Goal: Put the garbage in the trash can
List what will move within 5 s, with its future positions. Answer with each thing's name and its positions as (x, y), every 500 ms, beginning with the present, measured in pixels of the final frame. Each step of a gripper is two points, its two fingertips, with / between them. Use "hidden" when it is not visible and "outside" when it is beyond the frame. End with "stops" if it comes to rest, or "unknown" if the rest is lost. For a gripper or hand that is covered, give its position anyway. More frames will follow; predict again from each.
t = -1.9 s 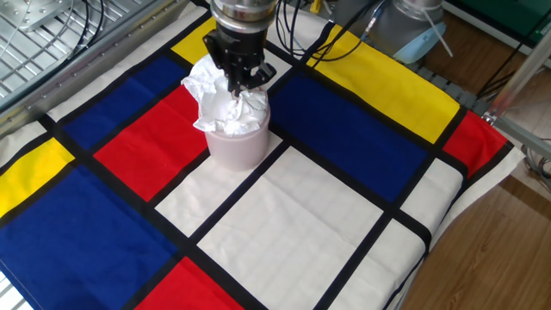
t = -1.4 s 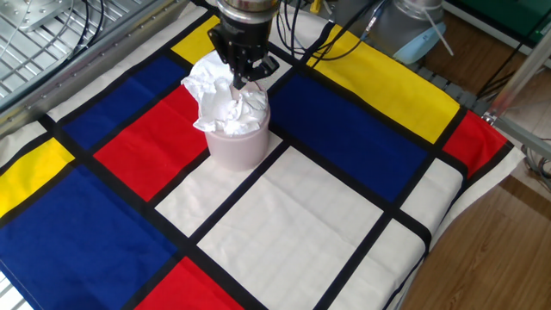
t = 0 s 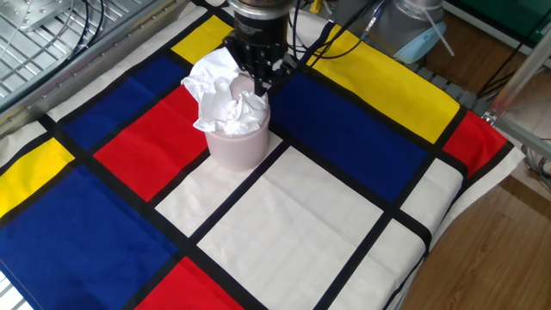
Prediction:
crumpled white tissue: (224, 96) (224, 96) (224, 96) (223, 97) (222, 98) (220, 99) (217, 95) (220, 85) (216, 76) stops
pink swing-lid trash can: (236, 123) (236, 123) (236, 123) (236, 123) (236, 123) (235, 121) (234, 116) (235, 107) (236, 105) stops
gripper: (262, 91)/(262, 90) (255, 101)/(254, 101) (245, 110)/(244, 109) (237, 121)/(237, 121) (235, 128)/(234, 128) (232, 124)/(232, 124) (232, 120)/(232, 120) (235, 108)/(235, 108) (235, 101)/(234, 100) (235, 101)/(234, 101) (240, 99)/(239, 99)

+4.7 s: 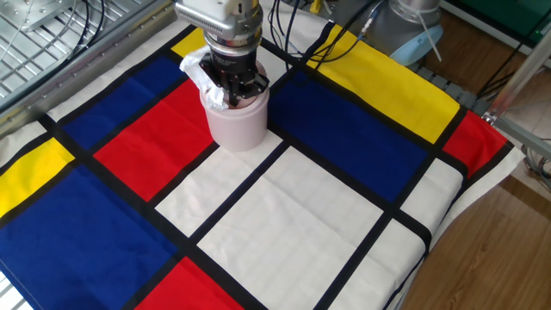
gripper: (236, 101)/(235, 101) (242, 97)/(241, 97) (244, 87)/(243, 87) (238, 79)/(237, 79) (229, 70)/(228, 69) (230, 73)/(230, 73) (219, 69)/(219, 69) (196, 51)/(196, 51) (193, 40)/(192, 39) (203, 43)/(202, 43) (210, 54)/(210, 54)

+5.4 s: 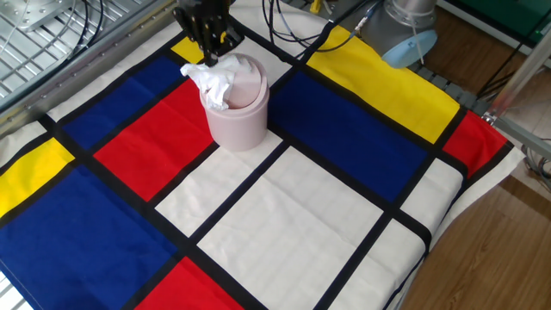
crumpled white tissue: (216, 77) (219, 85) (222, 89) (224, 88) (226, 88) (228, 91) (230, 101) (232, 102) (238, 93) (239, 97) (239, 98)
gripper: (213, 65)/(212, 64) (216, 80)/(215, 79) (216, 96)/(215, 95) (215, 99)/(215, 99) (207, 77)/(207, 77) (216, 85)/(216, 85) (224, 103)/(223, 103) (226, 111)/(226, 111) (230, 99)/(230, 99) (238, 103)/(237, 103) (241, 108)/(240, 108)

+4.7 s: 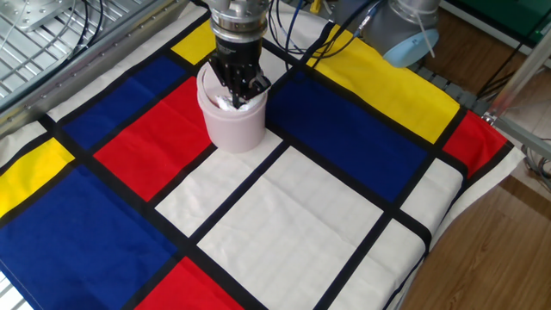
gripper: (239, 106)/(239, 106) (241, 105)/(240, 104) (243, 97)/(238, 94) (241, 88)/(237, 86) (242, 87)/(238, 84) (242, 97)/(237, 94) (241, 106)/(236, 104) (245, 106)/(238, 102) (246, 99)/(239, 96) (243, 95)/(236, 92) (244, 89)/(231, 83)

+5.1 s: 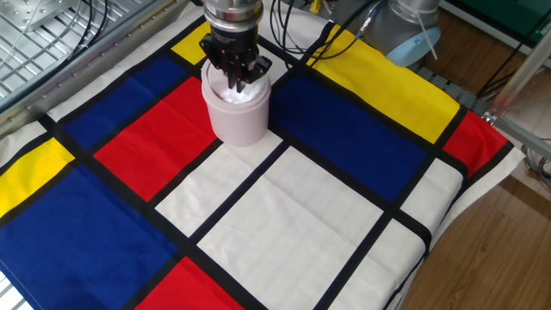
gripper: (244, 89)/(230, 83) (242, 88)/(227, 82) (224, 88)/(209, 82) (228, 91)/(227, 90) (228, 93)/(227, 92) (224, 78)/(224, 78) (223, 66)/(223, 66) (223, 67)/(223, 67) (214, 64)/(213, 64) (202, 68)/(201, 68) (204, 97)/(204, 97)

